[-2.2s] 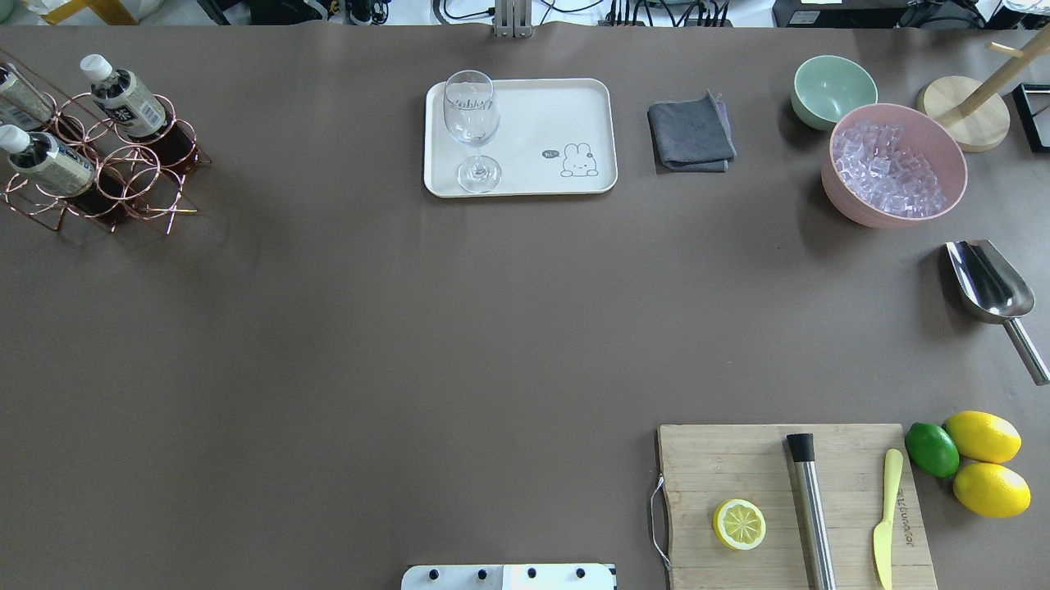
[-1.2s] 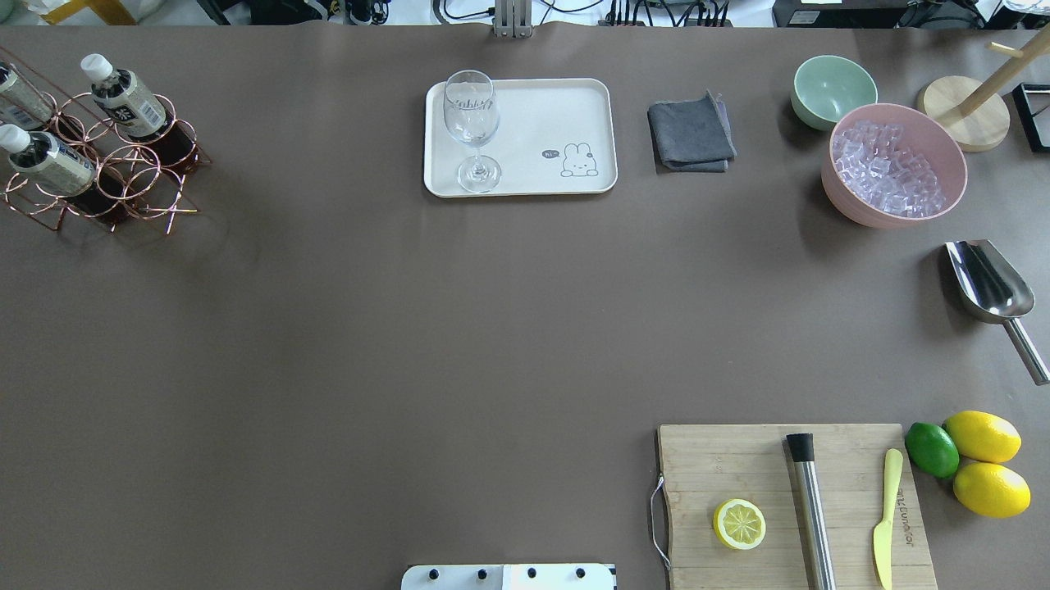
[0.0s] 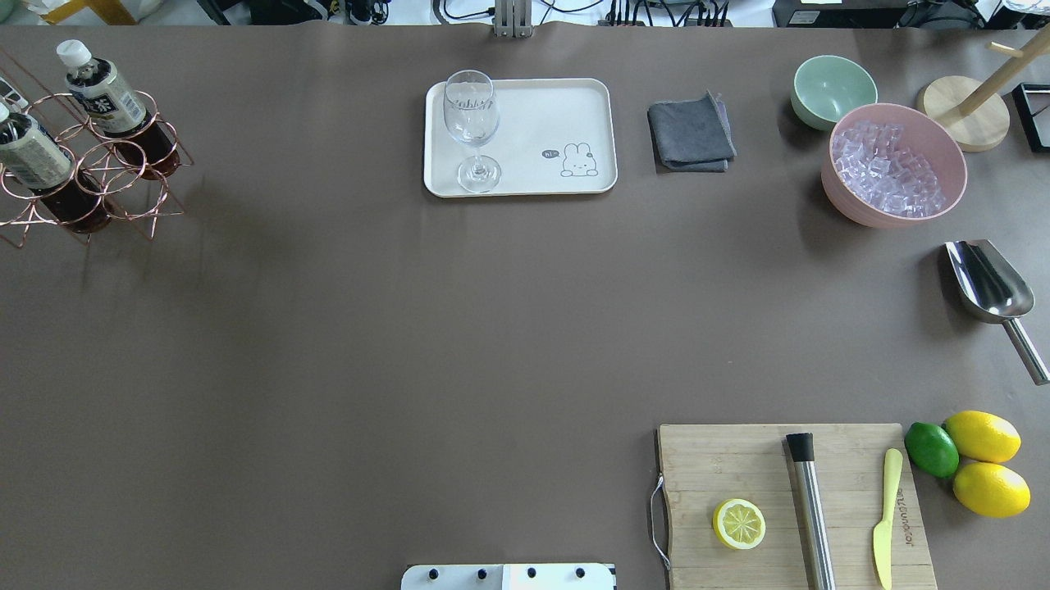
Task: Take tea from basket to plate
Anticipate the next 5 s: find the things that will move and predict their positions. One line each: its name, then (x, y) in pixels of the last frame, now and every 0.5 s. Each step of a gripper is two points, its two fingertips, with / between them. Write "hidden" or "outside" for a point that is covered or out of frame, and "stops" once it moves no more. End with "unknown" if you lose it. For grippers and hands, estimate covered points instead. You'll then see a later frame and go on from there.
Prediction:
copper wire basket: (69, 154) (126, 157) (229, 172) (328, 188) (366, 222) (434, 278) (443, 291) (466, 282) (461, 292) stops
tea bottle with white cap: (121, 113) (187, 106) (294, 121) (399, 136) (438, 176) (499, 231) (507, 248) (524, 238) (522, 253) stops
tea bottle with white cap: (48, 169) (107, 167) (218, 184) (327, 202) (366, 243) (434, 300) (444, 309) (466, 303) (463, 317) (465, 320) (471, 321)
tea bottle with white cap: (8, 102) (49, 106) (151, 121) (249, 136) (289, 179) (361, 235) (369, 247) (392, 246) (392, 259) stops
robot's left gripper: outside outside (88, 13)/outside (246, 62)/(248, 43) (326, 115)/(327, 96) (410, 213)/(409, 194) (440, 224)/(438, 206) (452, 218)/(450, 201) (464, 221)/(462, 203) (474, 231)/(472, 214) (475, 232)/(472, 214)

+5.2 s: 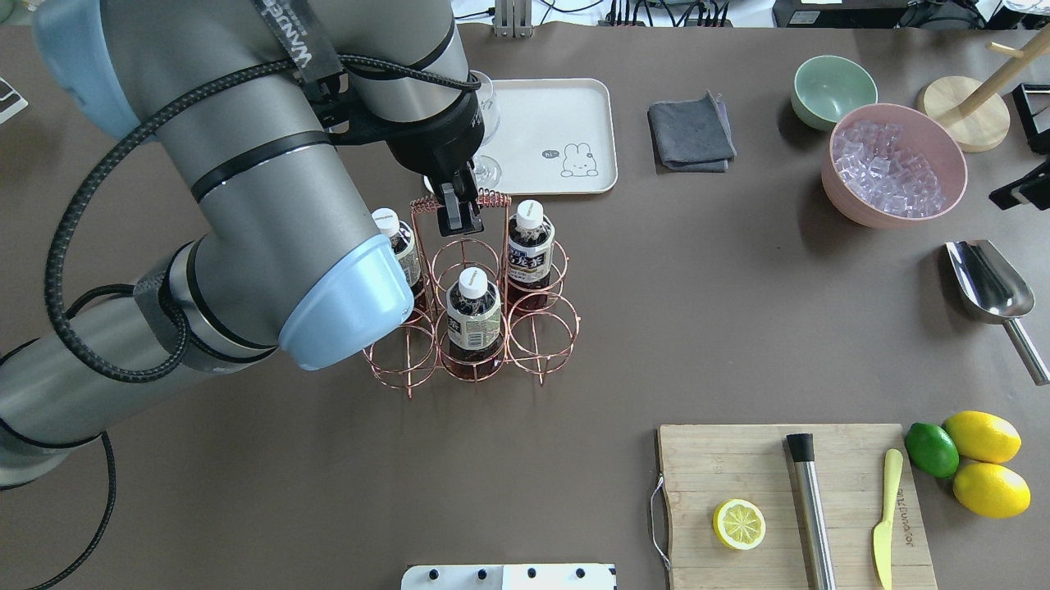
robot's left gripper: (474, 235)/(472, 217) (474, 237)/(472, 219) (473, 238)/(471, 220) (474, 239)/(471, 221) (474, 243)/(472, 225) (472, 244)/(470, 226) (455, 253)/(454, 234) stops
robot's right gripper: (1004, 199)/(1039, 148) (873, 221)/(911, 176) (789, 227)/(822, 179) (706, 214)/(741, 163) (619, 232)/(653, 176) (557, 245)/(594, 188) (529, 250)/(565, 195) (514, 255)/(551, 203) (510, 259)/(542, 213) (510, 258)/(538, 218) (512, 254)/(534, 223)

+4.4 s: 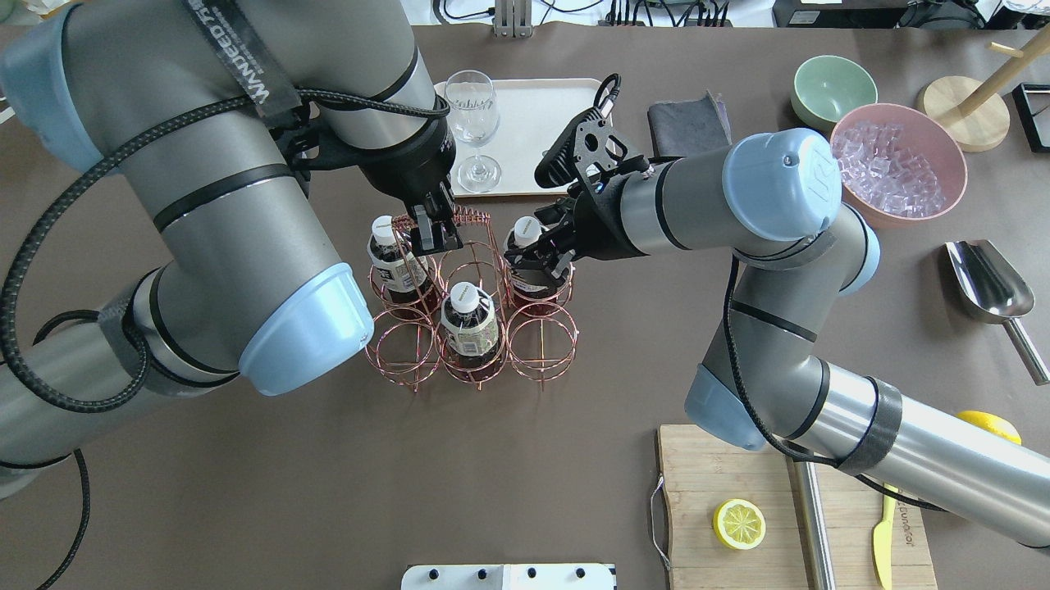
copper wire basket: (471, 303) (471, 303) (468, 303) (469, 303) (466, 304) (470, 303) (474, 300) (476, 298) (476, 298) (473, 296) (460, 274)
tea bottle with white cap: (532, 267) (532, 267) (530, 268) (531, 270) (529, 272) (537, 257) (543, 222) (551, 175) (562, 125) (578, 66) (579, 46)
tea bottle with white cap: (471, 331) (471, 331) (468, 331) (468, 331) (463, 334) (468, 331) (475, 324) (477, 321) (477, 321) (474, 319) (460, 297)
tea bottle with white cap: (400, 267) (400, 267) (399, 267) (399, 267) (399, 266) (399, 268) (398, 269) (397, 269) (397, 269) (394, 266) (382, 246)
robot's right gripper: (510, 259)/(538, 218) (512, 255)/(534, 223) (514, 249)/(531, 225) (520, 250)/(534, 230) (516, 251)/(530, 230) (523, 233)/(536, 211) (538, 194)/(552, 174) (539, 139)/(555, 119) (554, 74)/(571, 54) (569, 3)/outside outside

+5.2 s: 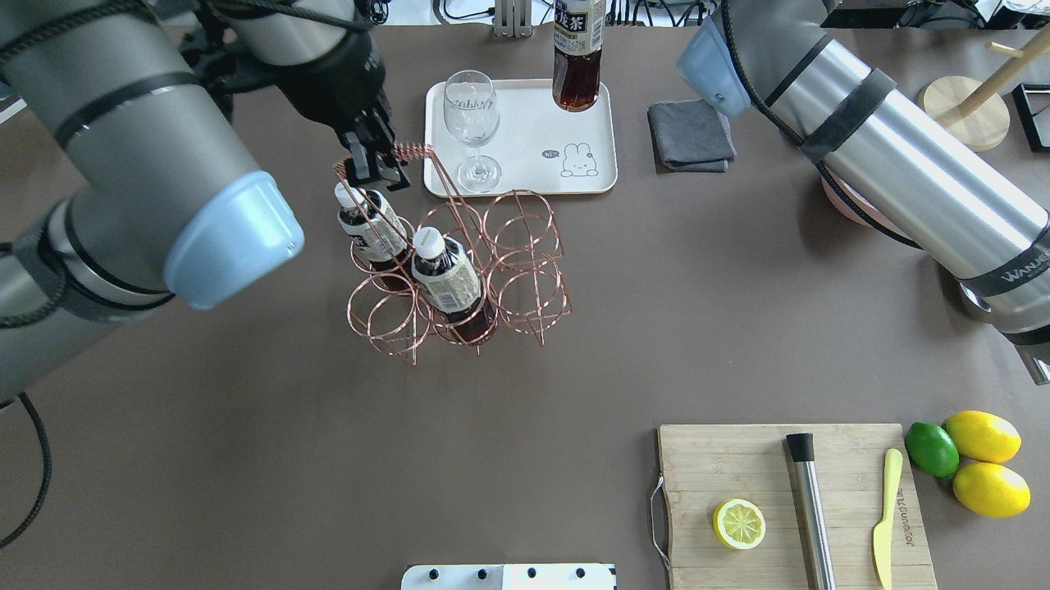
copper wire basket: (454, 264) (318, 194) (202, 186) (128, 177) (55, 169) (27, 152) (41, 139) (50, 139) (65, 141) stops
tea bottle with white cap: (579, 36) (563, 53) (552, 78) (557, 82) (563, 86) stops
tea bottle with white cap: (453, 287) (316, 215) (190, 203) (117, 202) (45, 201) (15, 181) (22, 160) (25, 156) (35, 154) stops
tea bottle with white cap: (376, 236) (234, 161) (123, 149) hidden hidden (5, 108) stops
robot's left gripper: (413, 204)/(411, 186) (246, 119)/(246, 102) (62, 78)/(65, 60) outside outside outside outside outside outside outside outside
robot's right gripper: outside (551, 4)/outside (544, 31)/(561, 20) (554, 39)/(571, 28) (559, 45)/(576, 33) (560, 48)/(577, 36) (559, 54)/(576, 43) (555, 54)/(574, 41) (545, 60)/(589, 30) (555, 58)/(603, 25) (623, 57)/(676, 22)

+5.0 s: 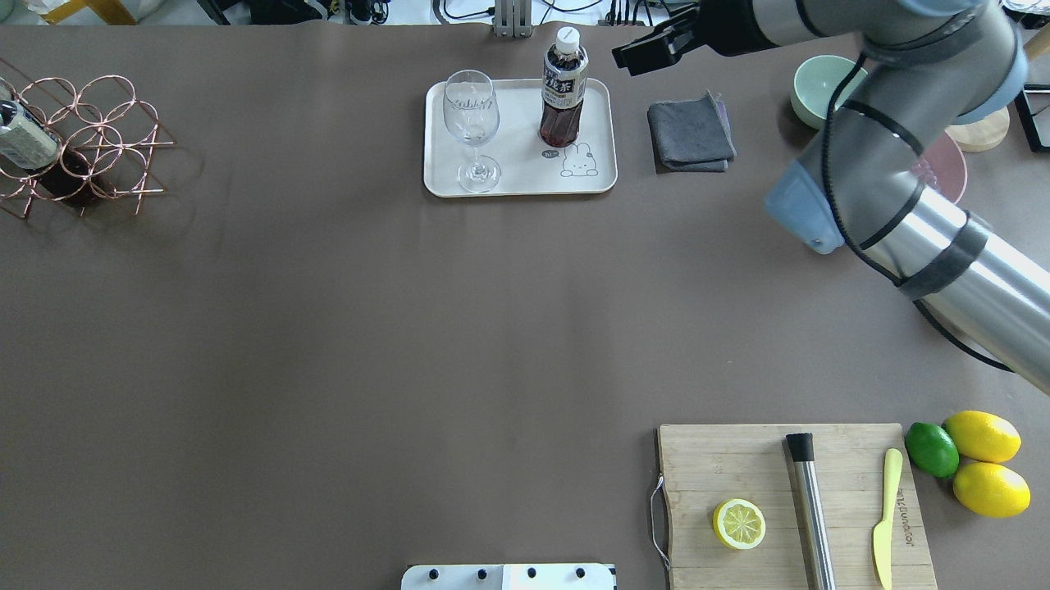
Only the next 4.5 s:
robot's right gripper: (617, 58)/(670, 23) (745, 65)/(798, 33) (883, 151)/(933, 124) (980, 178)/(1042, 163) outside outside outside stops

